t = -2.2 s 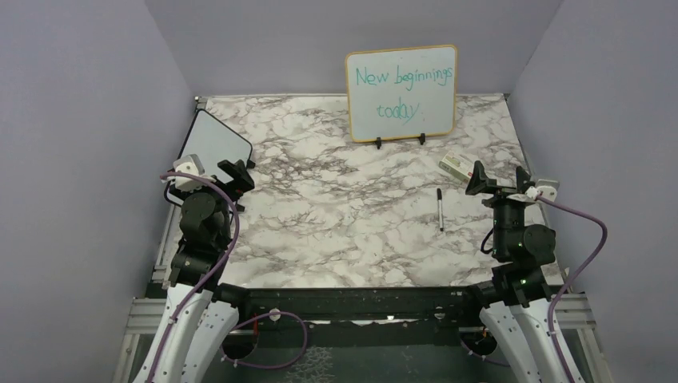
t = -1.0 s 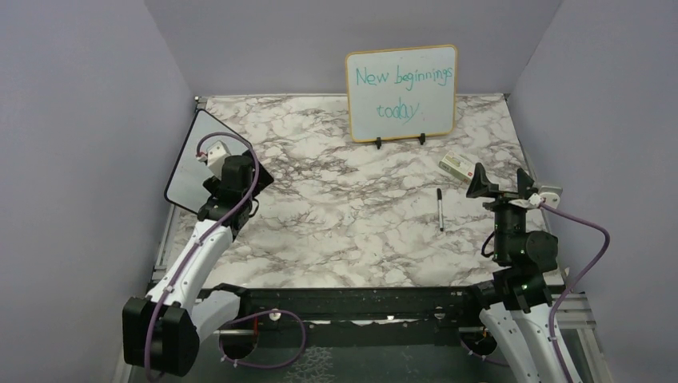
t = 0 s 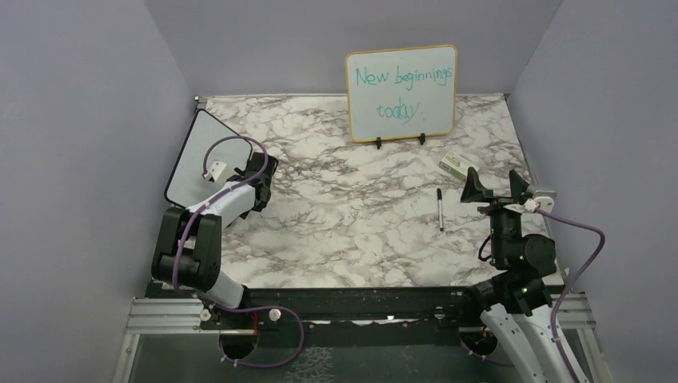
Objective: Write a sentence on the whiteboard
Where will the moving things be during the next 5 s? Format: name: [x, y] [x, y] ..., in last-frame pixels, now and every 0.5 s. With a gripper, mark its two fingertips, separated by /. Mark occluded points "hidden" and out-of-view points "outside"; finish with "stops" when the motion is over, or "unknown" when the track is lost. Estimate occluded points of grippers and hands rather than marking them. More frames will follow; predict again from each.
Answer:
black-framed whiteboard: [209, 162] [209, 162] [213, 156] [264, 151] [299, 162] [333, 173] [362, 182] stops
robot's left gripper: [236, 208]/[246, 193] [236, 208]/[242, 198] [238, 205]/[239, 203] [272, 202]/[274, 200] [312, 215]/[314, 214] [343, 223]/[345, 223] [347, 229]/[355, 227] [342, 220]/[370, 217] [317, 182]/[352, 189] [265, 155]/[302, 157] [242, 162]/[278, 161]
robot's right gripper: [471, 166]/[510, 168] [471, 167]/[509, 168] [472, 167]/[511, 169] [472, 167]/[511, 169] [472, 167]/[510, 169] [471, 167]/[510, 169] [471, 168]/[509, 169] [462, 162]/[498, 163] [442, 167]/[475, 176] [436, 186]/[468, 194] [432, 193]/[462, 201]

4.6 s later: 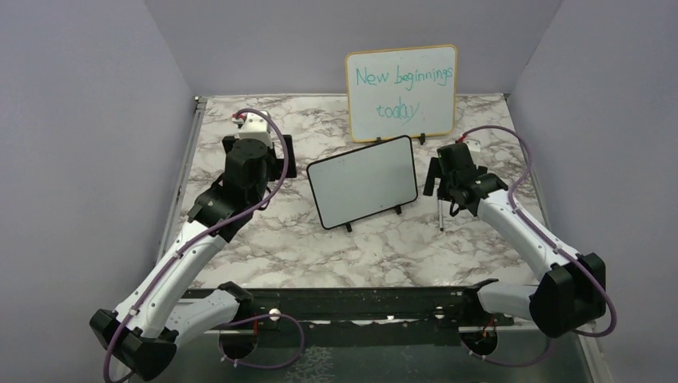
white marker pen: [440, 210] [440, 210] [440, 210] [439, 208] [441, 204] [433, 181] [392, 180] [353, 184] [339, 187] [334, 187] [329, 186]
black marker cap: [439, 194] hidden hidden hidden hidden [430, 157] [383, 162] [339, 171] [323, 175] [316, 177] [311, 179]
robot's left gripper: [255, 153]/[291, 153] [240, 163]/[276, 162] [237, 163]/[273, 161] [243, 163]/[279, 162] [257, 164]/[290, 167] [277, 157]/[308, 163] [294, 158]/[321, 160] [304, 171]/[325, 165] [317, 173]/[325, 169] [322, 171]/[323, 171] [314, 175]/[315, 175]
robot's right gripper: [433, 188]/[465, 195] [430, 197]/[460, 206] [438, 208]/[449, 211] [439, 208]/[443, 209] [443, 209]/[443, 209] [435, 177]/[436, 177] [387, 178]/[387, 178] [350, 185]/[350, 185] [335, 189]/[335, 189] [331, 187]/[332, 187] [325, 186]/[339, 168]

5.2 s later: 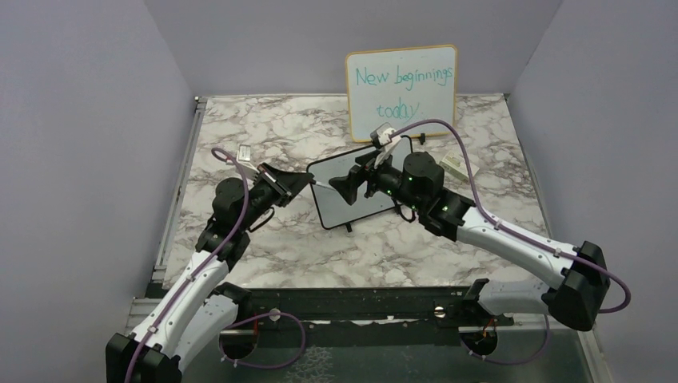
white marker pen: [327, 186] [329, 182] [331, 178] [335, 171] [337, 169] [339, 168] stops
black marker cap: [308, 180] [310, 176] [311, 174] [314, 167] [316, 165] [317, 164] [318, 164] stops
robot's left gripper: [311, 174]/[312, 174] [311, 170]/[312, 169] [312, 167]/[312, 166] [314, 160]/[314, 159] [316, 157]/[316, 156] [319, 158]/[319, 157] [320, 158]/[320, 157] [322, 158]/[322, 157] stops
robot's right gripper: [330, 180]/[354, 160] [347, 174]/[374, 159] [362, 172]/[391, 160] [361, 171]/[381, 158] [350, 175]/[358, 163] [346, 169]/[351, 161] [344, 172]/[348, 165] [343, 174]/[346, 169] stops

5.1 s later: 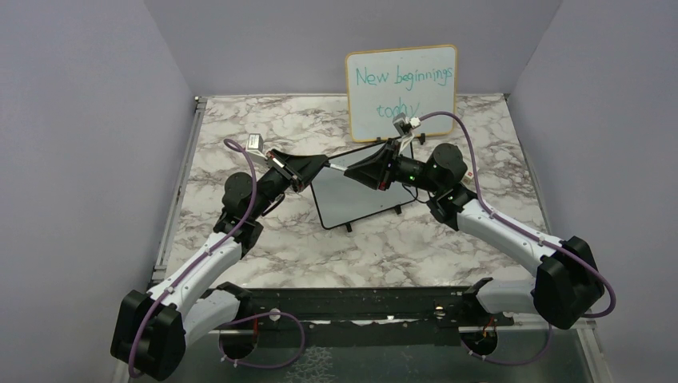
white marker pen: [343, 169] [347, 174] [354, 181] [361, 186] [371, 181] stops
black marker cap: [323, 163] [319, 162] [312, 162] [304, 158] [292, 151] [275, 172] [275, 187] stops
robot's left gripper: [325, 155]/[325, 155] [324, 161]/[324, 160] [327, 173]/[327, 172] [303, 155]/[303, 154] [287, 140]/[288, 139] [275, 175]/[277, 174] [278, 192]/[279, 192] [274, 193]/[282, 191] [254, 173]/[283, 167] [231, 155]/[264, 148] [239, 157]/[271, 154]
robot's right gripper: [344, 173]/[346, 170] [346, 176]/[346, 174] [351, 189]/[352, 187] [366, 189]/[367, 187] [375, 184]/[376, 182] [377, 184]/[378, 181] [376, 184]/[378, 181] [376, 185]/[378, 182] [377, 186]/[378, 184] [379, 182]/[381, 179] [377, 180]/[379, 178]

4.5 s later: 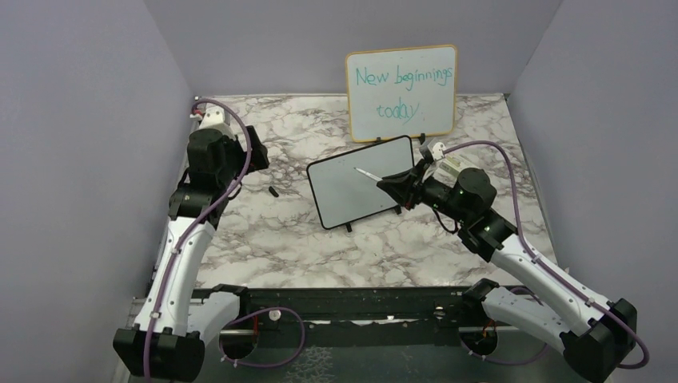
white marker pen: [377, 179] [375, 179] [374, 180] [372, 180] [372, 180] [371, 180] [370, 182] [368, 185] [360, 194] [351, 203] [345, 204]
robot's left gripper: [231, 155]/[264, 148] [238, 157]/[271, 154] [269, 138]/[296, 142] [290, 145]/[306, 150] [311, 152]/[318, 157] [319, 162]/[321, 163] [321, 170]/[321, 170] [322, 175]/[322, 175] [321, 175]/[321, 176] stops
robot's right gripper: [379, 182]/[381, 179] [377, 180]/[379, 178] [374, 180]/[376, 178] [372, 182]/[374, 180] [371, 183]/[374, 180] [371, 183]/[373, 180] [370, 186]/[372, 184] [368, 187]/[370, 184] [358, 192]/[361, 190] [348, 202]/[351, 199] [342, 199]/[344, 196]

